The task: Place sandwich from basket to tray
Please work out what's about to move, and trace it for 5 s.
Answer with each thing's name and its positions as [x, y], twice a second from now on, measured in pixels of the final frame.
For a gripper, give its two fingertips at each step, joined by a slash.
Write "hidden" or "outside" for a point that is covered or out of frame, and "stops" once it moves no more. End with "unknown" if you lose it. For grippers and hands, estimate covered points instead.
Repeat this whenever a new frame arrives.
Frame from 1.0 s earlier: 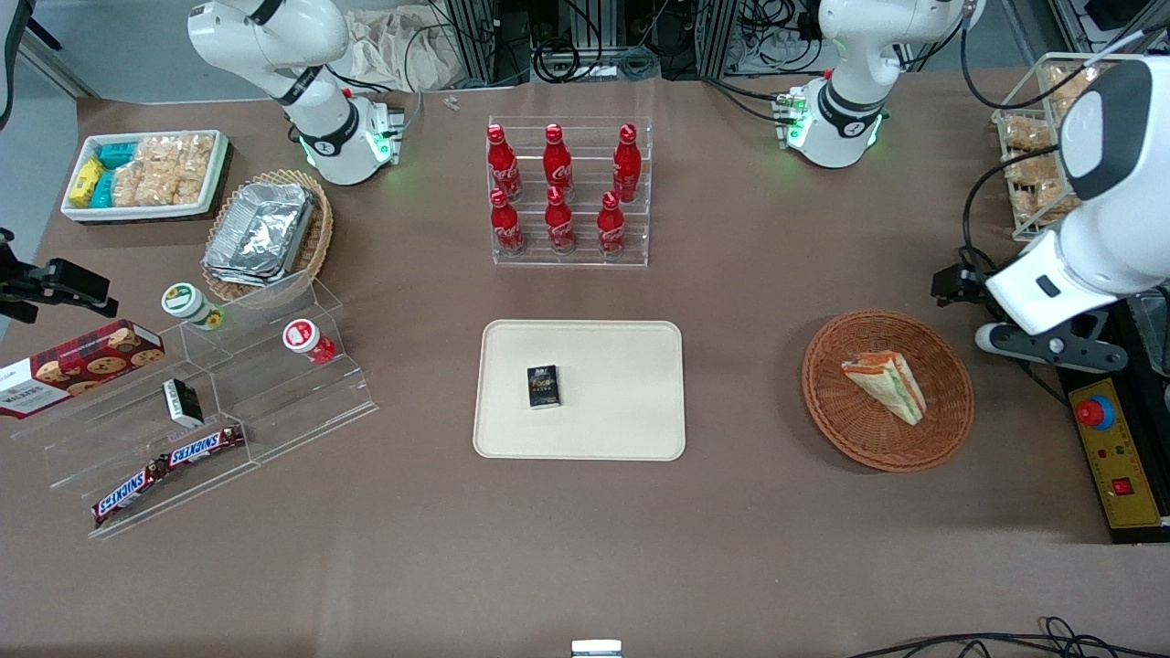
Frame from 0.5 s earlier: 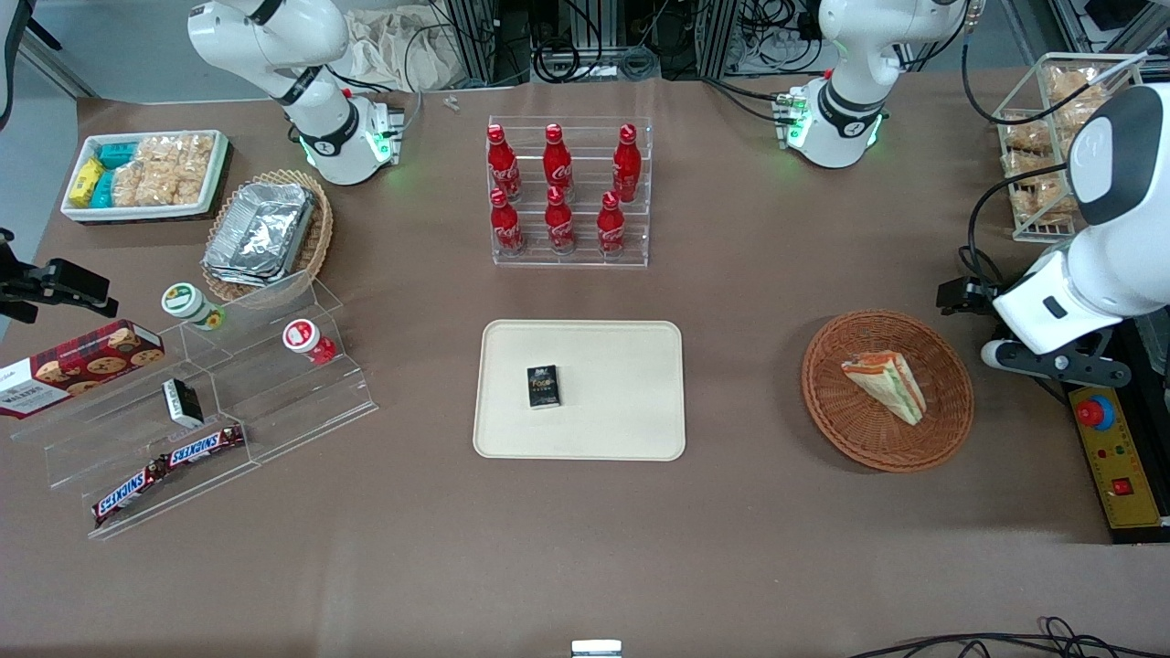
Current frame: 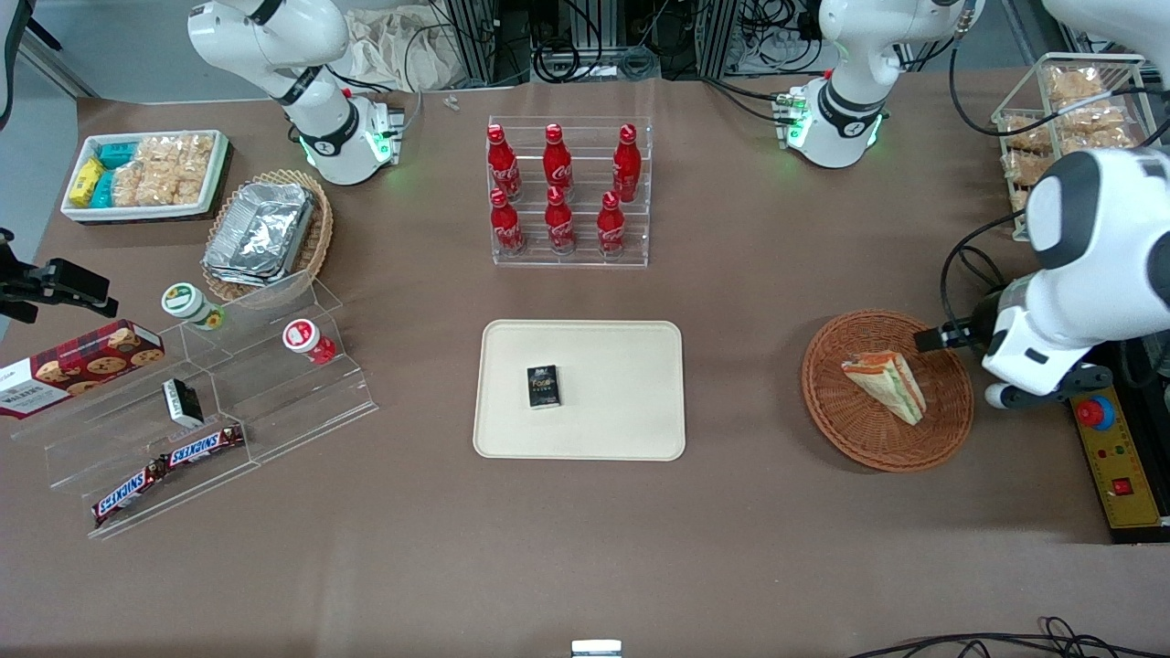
wrapped triangular sandwich: [888, 384] [888, 384] [888, 384] [888, 384] [888, 383] [888, 380] [888, 373] [804, 354] [728, 344] hidden hidden
gripper: [924, 349]/[984, 333] [896, 383]/[932, 344] [881, 390]/[911, 350] [882, 392]/[910, 352] [886, 398]/[914, 359] [901, 391]/[911, 375] [903, 382]/[908, 376] [812, 359]/[821, 356] [692, 354]/[700, 354] [659, 367]/[671, 366] [648, 374]/[687, 372]

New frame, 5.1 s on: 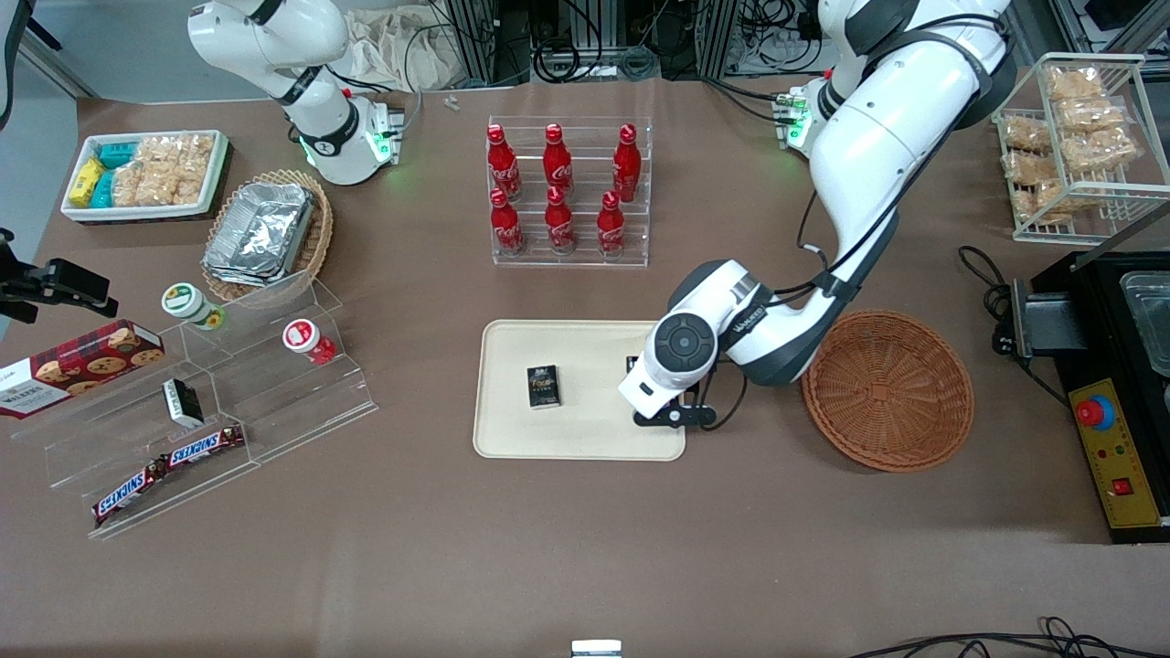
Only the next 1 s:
gripper: [647, 377]/[692, 374] [707, 389]/[759, 383] [854, 341]/[911, 341]

